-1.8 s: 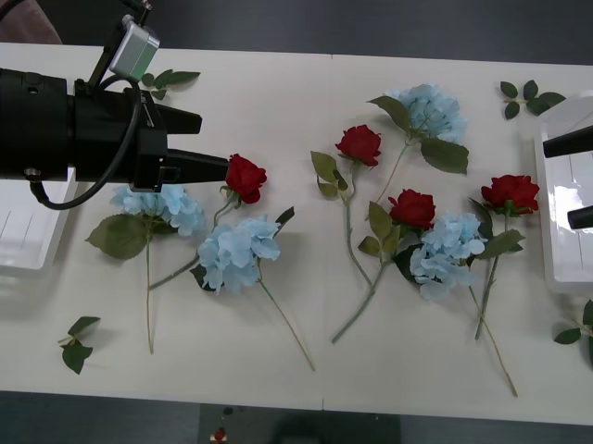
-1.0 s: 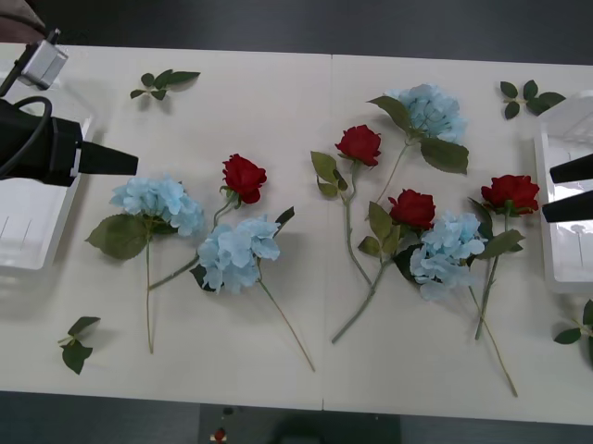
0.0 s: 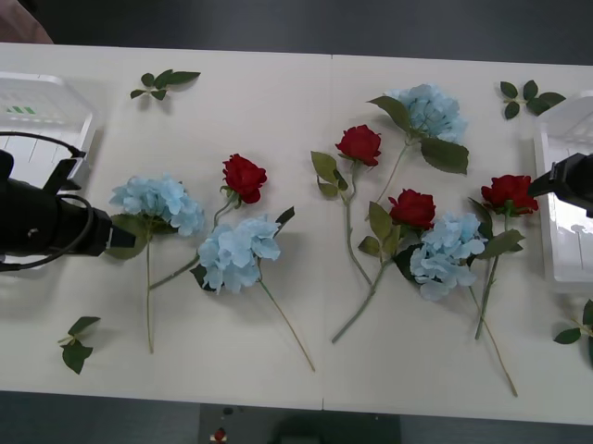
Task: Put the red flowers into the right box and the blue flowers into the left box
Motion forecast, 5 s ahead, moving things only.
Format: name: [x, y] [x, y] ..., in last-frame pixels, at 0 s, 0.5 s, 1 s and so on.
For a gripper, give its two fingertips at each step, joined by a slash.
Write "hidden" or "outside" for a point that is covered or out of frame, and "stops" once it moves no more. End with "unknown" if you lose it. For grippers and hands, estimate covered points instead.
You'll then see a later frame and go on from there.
blue hydrangea: [148, 227] [148, 227] [148, 227] [148, 227] [147, 221] [91, 158] [14, 95] hidden [6, 166] stops
red rose: [502, 225] [502, 225] [502, 225] [502, 225] [502, 225] [500, 225] [495, 221] [535, 172] hidden hidden hidden
blue hydrangea: [453, 265] [453, 265] [453, 265] [453, 265] [453, 265] [453, 265] [453, 265] [463, 247] [478, 265] [479, 271] [479, 271]
robot's left gripper: [130, 242]/[84, 242] [154, 240]/[109, 240] [165, 255]/[121, 251] [175, 252]/[134, 249] [153, 249]/[151, 249] [99, 189]/[98, 189] outside outside outside [69, 133]/[13, 131] [179, 165]/[130, 153]
robot's right gripper: [533, 192]/[586, 211] [510, 191]/[561, 207] [509, 205]/[560, 219] [493, 209]/[542, 224] [480, 216]/[526, 232] [488, 220]/[506, 227] [497, 223]/[497, 223] [529, 176]/[529, 176] outside outside outside

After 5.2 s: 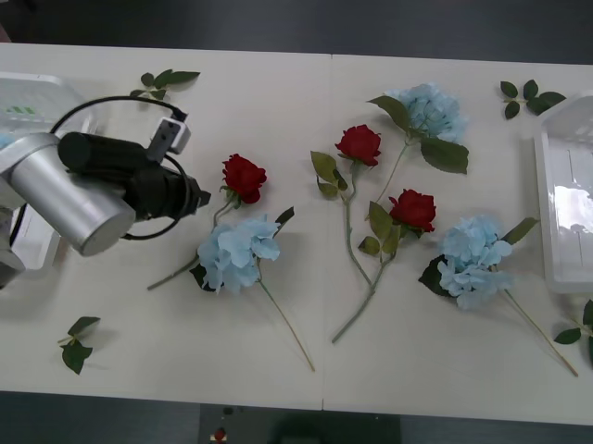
red rose: [226, 204] [226, 204] [226, 204] [226, 204] [226, 204] [226, 204] [215, 202] [204, 194] [196, 92] [296, 46] [357, 54]
robot's left gripper: [206, 197]/[160, 178] [222, 211]/[177, 190] [240, 210]/[198, 190] [237, 216]/[196, 196] [241, 217]/[205, 199] [235, 214]/[208, 201] [226, 206]/[225, 206] [214, 201]/[214, 201] [199, 107]/[199, 107] [287, 15]/[286, 15] [358, 27]/[357, 27]
robot's right gripper: outside outside [558, 190]/[582, 164] [540, 251]/[562, 220] [535, 273]/[557, 243] [503, 289]/[525, 258] [503, 307]/[525, 276] [488, 309]/[509, 277] [513, 236]/[532, 207] [520, 200]/[521, 185] [509, 135]/[484, 143]

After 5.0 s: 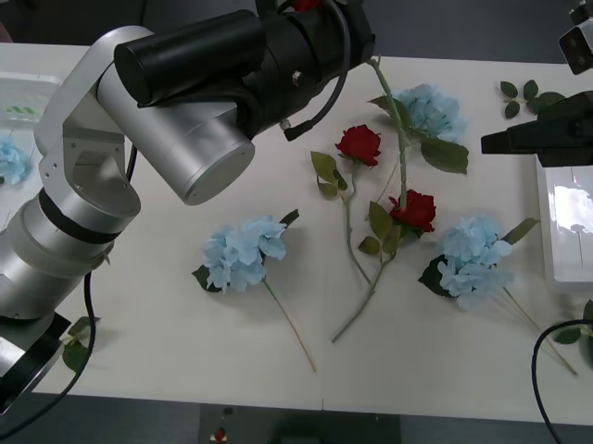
red rose: [357, 54] [359, 54] [360, 54] [364, 54] [371, 55] [378, 55] [451, 57] [552, 59] hidden [587, 154] [581, 160]
robot's left gripper: [358, 27]/[357, 27] [363, 30]/[362, 30] [363, 30]/[362, 30] [362, 30]/[362, 30] [368, 17]/[347, 35] outside/[318, 45] [269, 68]/[225, 104] [214, 209]/[167, 235] [231, 292]/[179, 307] [267, 284]/[217, 297] [281, 277]/[233, 293]
robot's right gripper: [509, 135]/[484, 143] [476, 107]/[452, 120] [415, 102]/[404, 120] [395, 107]/[394, 110] [394, 109]/[394, 109] [395, 113]/[395, 113] [479, 114]/[479, 115] outside outside outside outside

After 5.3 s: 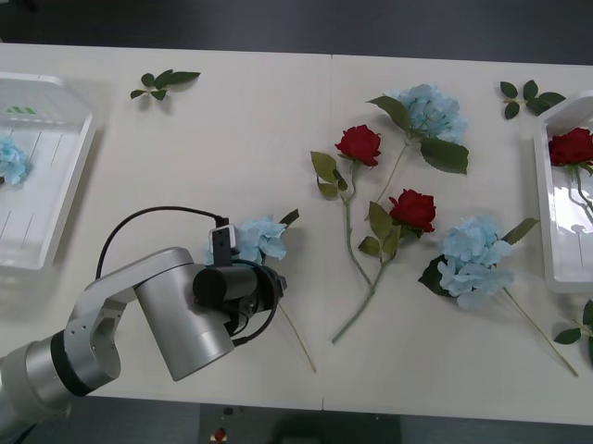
blue hydrangea: [248, 263] [253, 261] [258, 260] [259, 259] [245, 257] [186, 245] [123, 213] [72, 188] hidden hidden [17, 180]
blue hydrangea: [479, 271] [479, 271] [479, 271] [479, 271] [479, 271] [478, 271] [471, 273] [465, 259] [466, 178] [461, 97] [393, 49]
robot's left gripper: [282, 283]/[234, 295] [287, 271]/[245, 280] [269, 283]/[258, 285] [262, 284]/[261, 284] [248, 274]/[247, 274] [201, 257]/[200, 257] [153, 232]/[152, 232] [47, 181]/[46, 181] outside outside outside
robot's right gripper: outside [532, 248]/[564, 224] [527, 285]/[552, 251] [513, 301]/[536, 267] [509, 315]/[532, 282] [508, 321]/[529, 288] [502, 312]/[509, 301] [495, 301]/[495, 301] [520, 246]/[520, 246] [453, 163]/[453, 163] [350, 69]/[350, 70]

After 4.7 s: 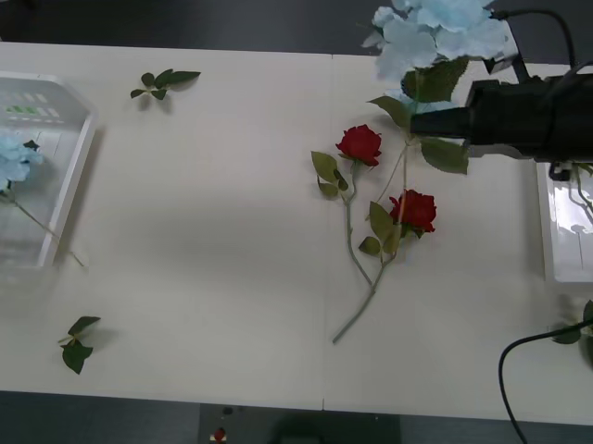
blue hydrangea: [15, 178] [18, 181] [21, 185] stops
blue hydrangea: [430, 54] [368, 46] [307, 38] [258, 32] [258, 32] [258, 32] [207, 27] [82, 14] hidden hidden [23, 125]
robot's left gripper: outside outside [129, 134]/[80, 151] [233, 130]/[184, 144] [305, 138]/[246, 145] [271, 132]/[262, 133] [262, 125]/[262, 125] [121, 83]/[120, 84] outside outside outside
robot's right gripper: [408, 121]/[408, 121] [309, 36]/[309, 36] [262, 3]/[262, 4] [262, 3]/[262, 4] [261, 4]/[262, 4] [261, 4]/[261, 4] outside/[263, 12] outside/[266, 25] [318, 26]/[332, 65] [391, 123]/[422, 160] [428, 211]/[481, 237]

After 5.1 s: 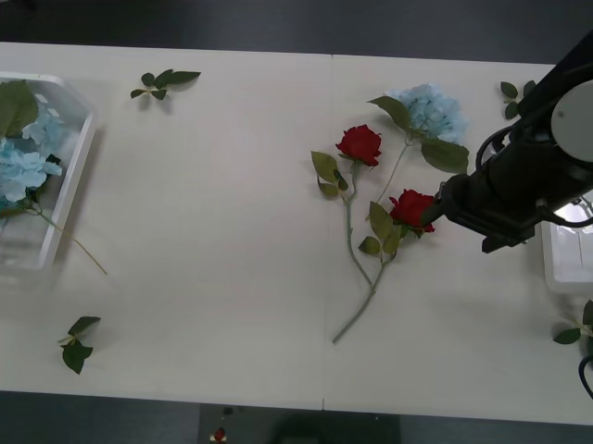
red rose: [391, 239] [391, 239] [391, 239] [390, 239] [385, 240] [378, 240] [378, 242] [377, 242] [374, 240] [401, 218] [438, 190]
robot's left gripper: outside outside [30, 129]/outside [180, 195]/[130, 192] [217, 232]/[168, 213] [221, 239]/[176, 213] [210, 236]/[172, 206] [205, 234]/[170, 203] stops
robot's right gripper: [425, 222]/[480, 246] [409, 233]/[460, 257] [396, 245]/[445, 262] [385, 249]/[433, 266] [379, 259]/[428, 271] [370, 261]/[419, 273] [362, 262]/[410, 274] [358, 262]/[406, 273] [373, 263]/[387, 266] [385, 253]/[385, 253] [458, 192]/[458, 192]

